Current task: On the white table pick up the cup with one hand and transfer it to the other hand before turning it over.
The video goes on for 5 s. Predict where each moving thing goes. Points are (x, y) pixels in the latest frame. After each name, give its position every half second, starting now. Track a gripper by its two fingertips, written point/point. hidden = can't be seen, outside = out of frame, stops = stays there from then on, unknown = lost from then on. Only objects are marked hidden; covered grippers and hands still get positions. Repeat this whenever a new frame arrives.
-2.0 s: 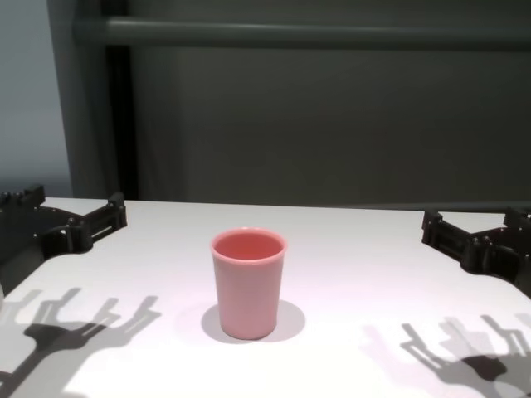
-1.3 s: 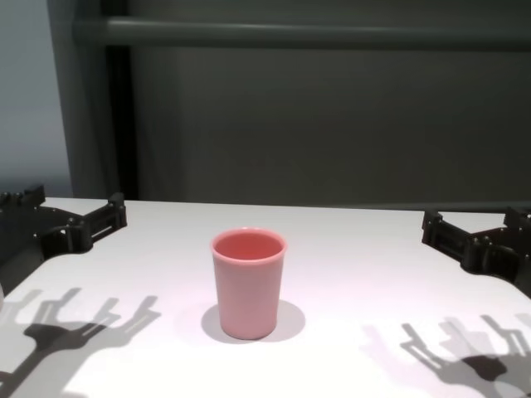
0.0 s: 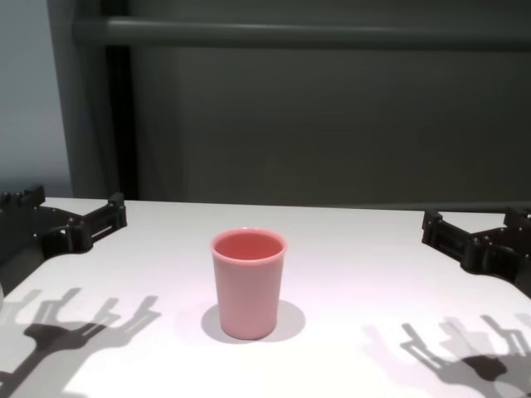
robot's left gripper: (45, 192)/(118, 199) (45, 192)/(118, 199) (45, 192)/(118, 199) (45, 192)/(118, 199) (45, 192)/(118, 199) (45, 192)/(118, 199) (44, 188)/(117, 198) (59, 160)/(131, 186) (98, 124)/(157, 181) (136, 113)/(166, 191) (177, 126)/(176, 212)

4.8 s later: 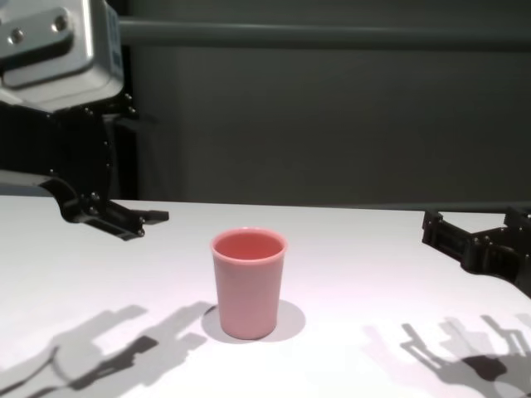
robot's left gripper: (160, 118)/(171, 202) (200, 146)/(181, 231) (222, 178)/(179, 254) (248, 191)/(193, 258) (261, 211)/(199, 270) (263, 233)/(198, 288) (261, 257)/(194, 310) (259, 264)/(193, 315) (262, 259)/(198, 311) (264, 258)/(200, 311) (264, 261)/(201, 315)

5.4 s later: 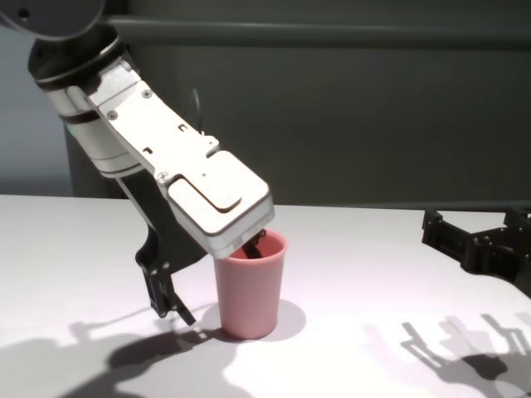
pink cup: (248, 283) (248, 281) (248, 280) (249, 277) (281, 222) (339, 110) (389, 12) (405, 6) (403, 26) (387, 64) (379, 69)
robot's left gripper: (263, 263)/(202, 314) (257, 270)/(211, 308) (245, 278)/(223, 297) (236, 281)/(229, 287) (255, 252)/(250, 256) (326, 124)/(322, 129) (376, 11)/(372, 17) (386, 11)/(384, 18) (393, 37)/(391, 44) (380, 76)/(379, 82) (368, 92)/(367, 98)

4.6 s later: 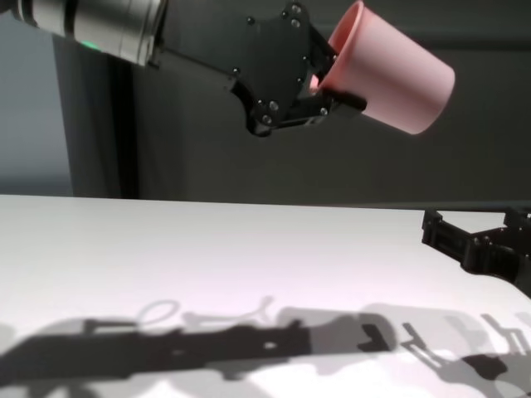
pink cup: (383, 71) (377, 68) (377, 71) (372, 82) (368, 88) (365, 76) (361, 73) stops
robot's left gripper: (376, 82)/(375, 89) (368, 91)/(367, 98) (366, 96)/(365, 103) (360, 111)/(359, 118) (358, 109)/(358, 116) (355, 99)/(355, 105) (352, 94)/(351, 101) stops
robot's right gripper: (435, 211)/(512, 211) (435, 211)/(512, 211) (435, 211)/(512, 211) (435, 211)/(512, 211) (435, 211)/(512, 211) (435, 211)/(512, 211) (435, 211)/(512, 211) (435, 211)/(512, 211) (442, 211)/(519, 214) (477, 197)/outside (515, 172)/outside

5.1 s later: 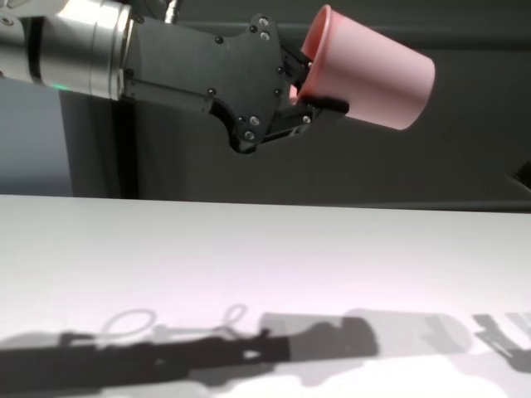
robot's right gripper: (520, 168)/outside (527, 152)/outside (520, 131)/(523, 203) (515, 106)/(499, 184) (496, 87)/(467, 169) (460, 72)/(425, 157) (436, 58)/(395, 145) (431, 52)/(387, 140) (425, 47)/(380, 136) (416, 41)/(371, 130) (411, 40)/(367, 128)

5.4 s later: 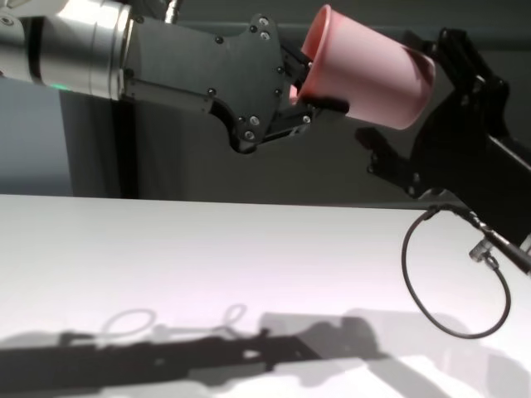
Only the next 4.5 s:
robot's left gripper: (352, 93)/(352, 100) (352, 93)/(352, 100) (352, 93)/(352, 100) (352, 93)/(351, 100) (352, 92)/(352, 101) (358, 84)/(356, 110) (362, 69)/(358, 128) (362, 56)/(355, 142) (361, 52)/(354, 146) (363, 52)/(354, 148)
robot's right gripper: (408, 39)/(364, 128) (405, 37)/(361, 126) (404, 39)/(362, 124) (400, 46)/(365, 117) stops

